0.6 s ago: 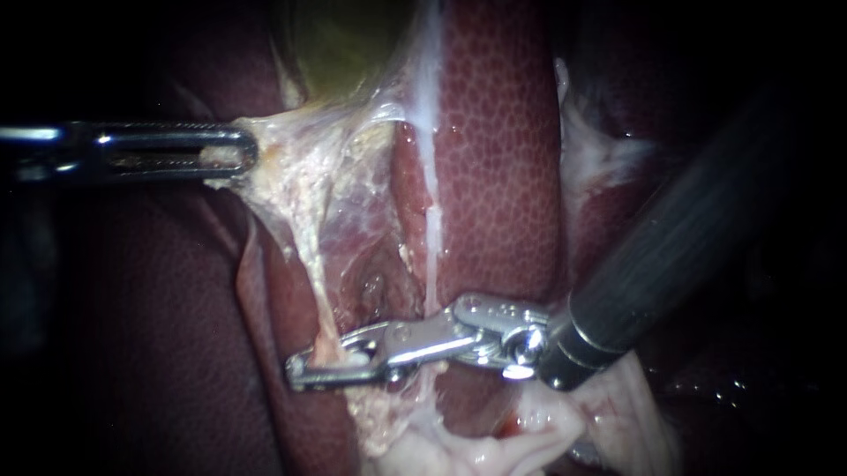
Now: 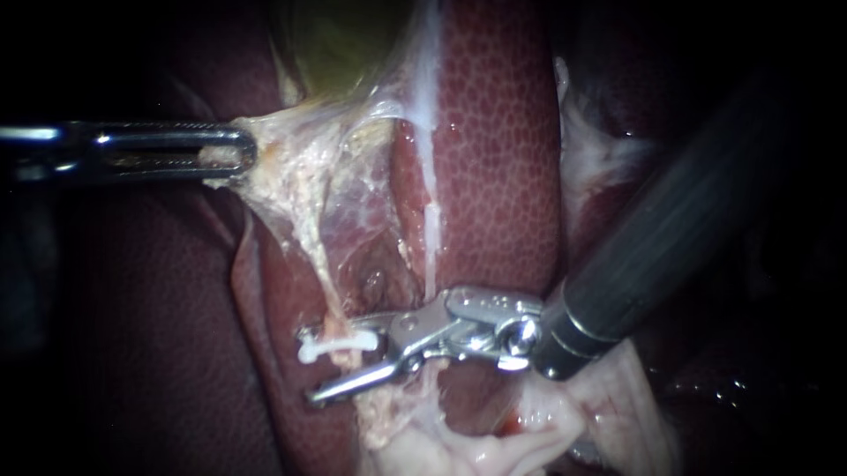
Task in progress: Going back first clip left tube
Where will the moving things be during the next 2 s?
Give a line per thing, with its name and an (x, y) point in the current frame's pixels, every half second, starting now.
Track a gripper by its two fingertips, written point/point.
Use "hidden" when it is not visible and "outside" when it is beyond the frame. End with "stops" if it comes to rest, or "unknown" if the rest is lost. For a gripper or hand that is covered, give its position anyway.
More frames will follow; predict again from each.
white surgical clip: (337, 345) (335, 350) (352, 354) (369, 358) (380, 360)
cream-colored duct with attached tissue: (312, 239) (312, 242) (335, 249) (358, 255) (372, 259)
left gripper: (253, 140)/(251, 164) (253, 140)/(251, 164) (283, 149)/(282, 172) (314, 157)/(312, 179) (332, 163)/(330, 184)
right gripper: (304, 332)/(310, 397) (343, 303)/(357, 366) (403, 275)/(418, 346) (464, 248)/(478, 326) (500, 231)/(515, 313)

